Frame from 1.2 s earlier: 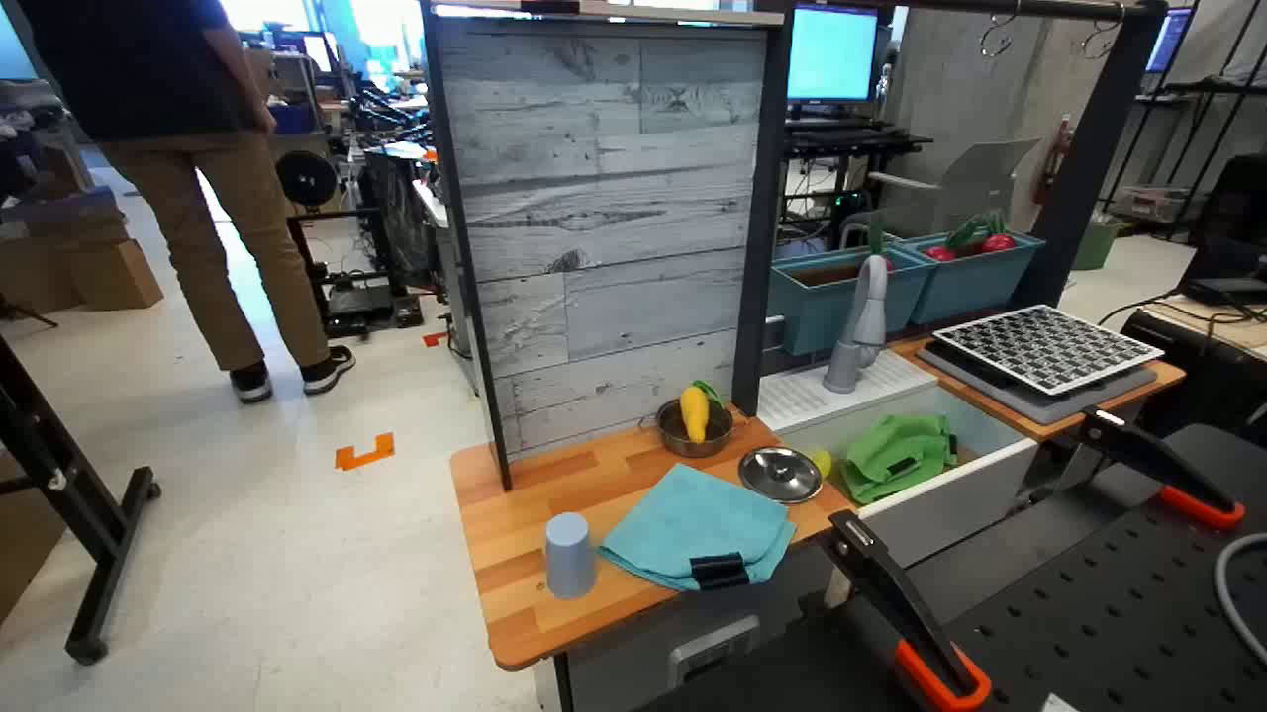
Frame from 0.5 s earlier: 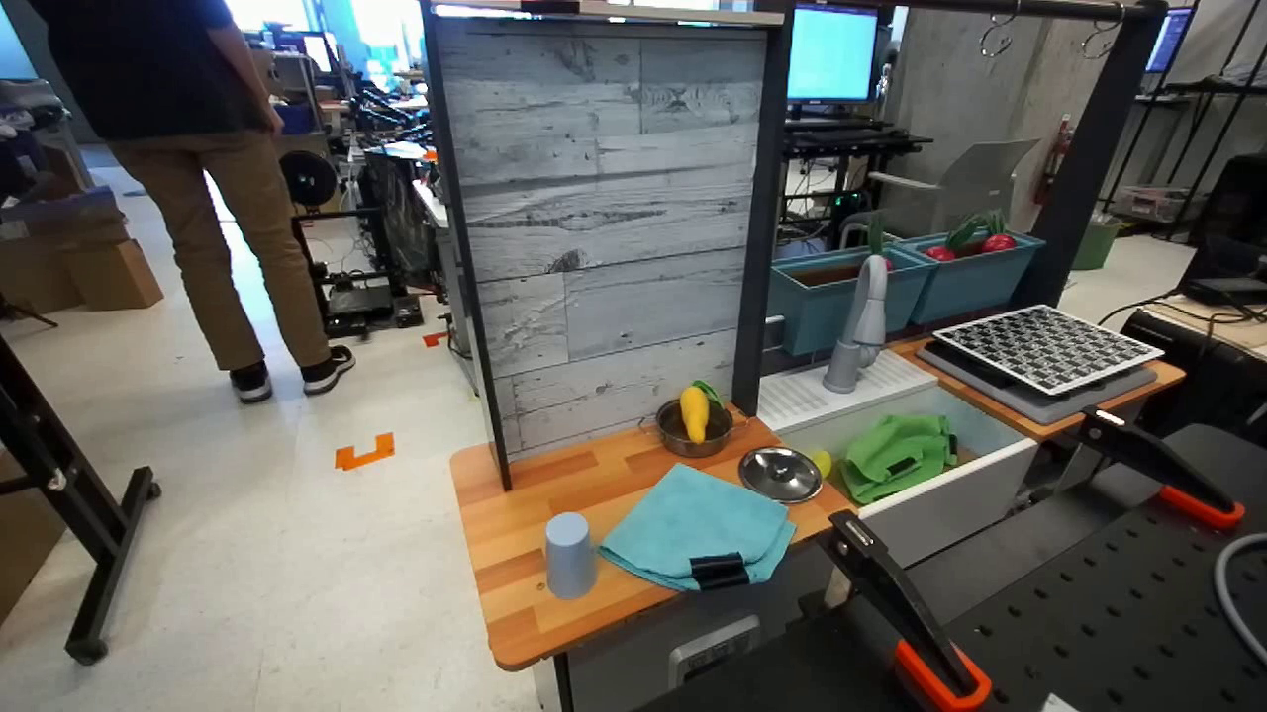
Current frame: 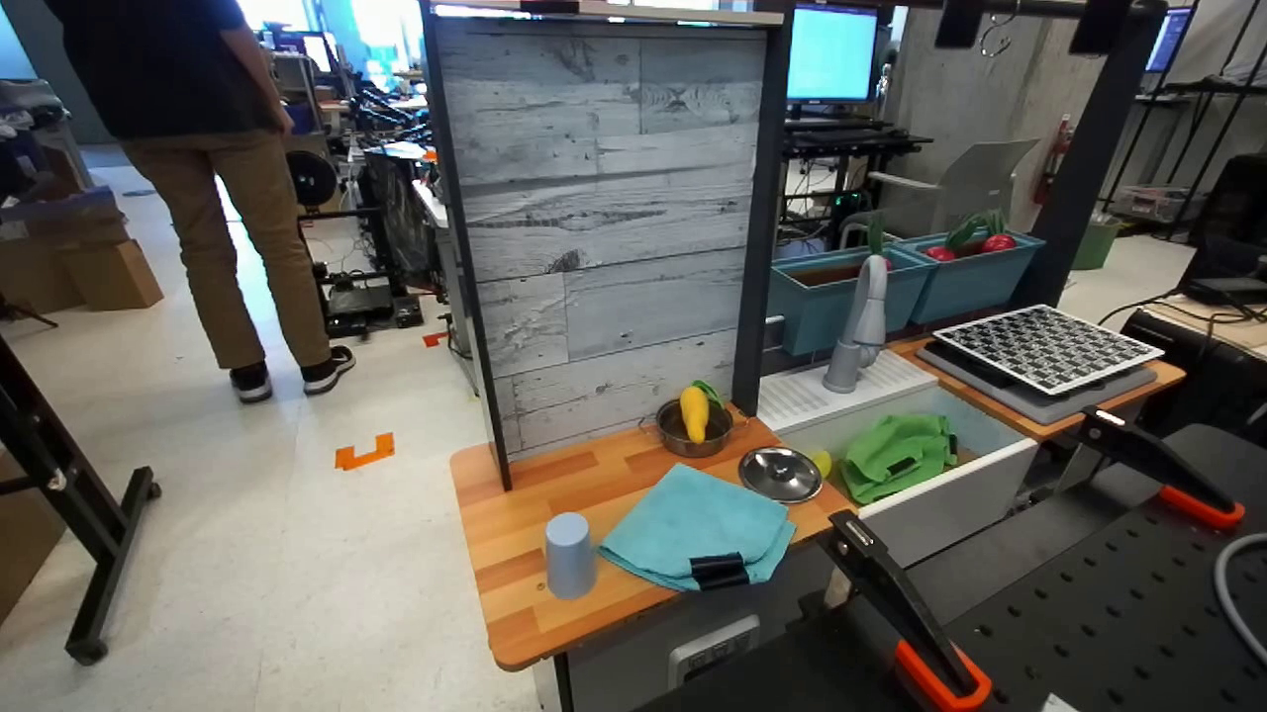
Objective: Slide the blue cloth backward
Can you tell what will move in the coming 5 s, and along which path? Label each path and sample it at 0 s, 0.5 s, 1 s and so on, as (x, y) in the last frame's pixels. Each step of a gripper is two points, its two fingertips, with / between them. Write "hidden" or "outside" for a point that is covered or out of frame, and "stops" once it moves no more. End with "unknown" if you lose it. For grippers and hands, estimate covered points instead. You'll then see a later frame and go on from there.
blue cloth: (699, 530) (699, 530) (699, 530) (699, 530) (699, 530) (697, 530) (689, 527) (670, 520) (645, 513) (625, 507) (617, 503)
gripper: (1087, 52)/(962, 48) (950, 209)/(840, 219) (870, 318)/(775, 332) (800, 420)/(714, 438) (765, 490)/(686, 512) (748, 514)/(670, 537) (734, 514)/(658, 539) (711, 503)/(637, 527) (686, 494)/(612, 518) (666, 490)/(592, 515) (651, 481)/(578, 505)

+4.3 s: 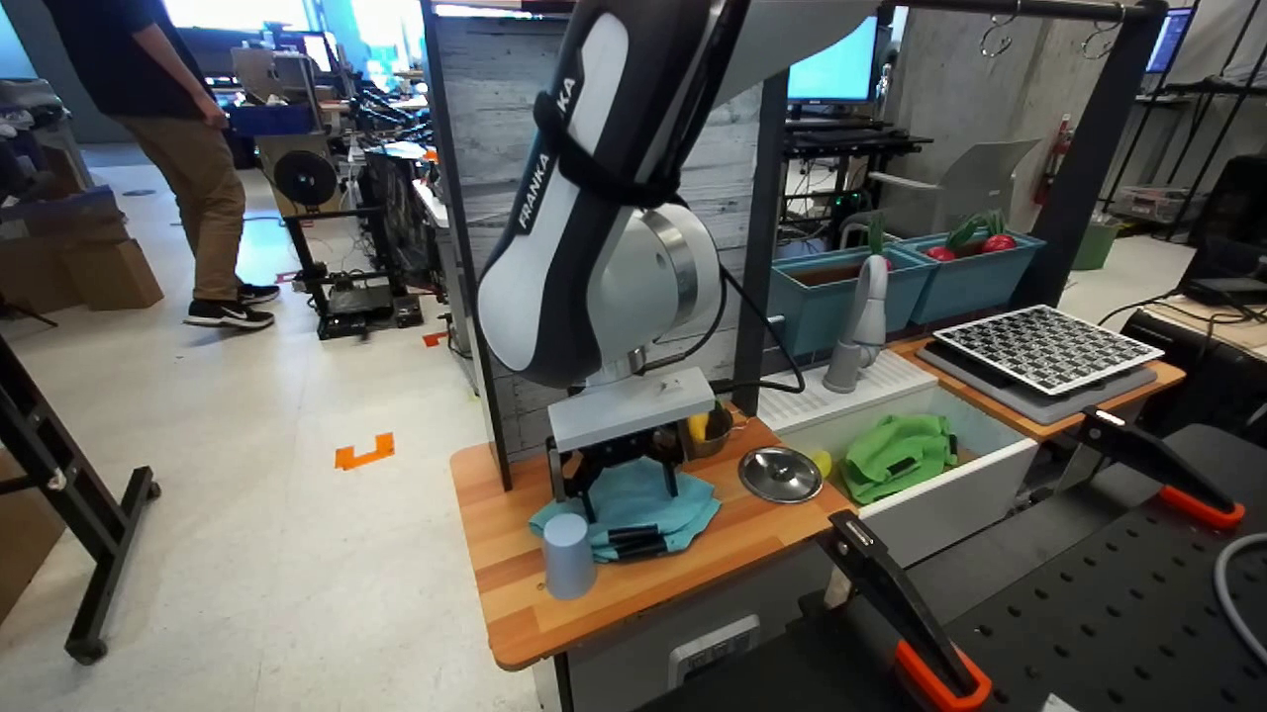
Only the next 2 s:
gripper: (671, 491)/(597, 516) (657, 484)/(584, 509) (643, 479)/(569, 503) (649, 477)/(576, 508) (673, 438)/(598, 474)

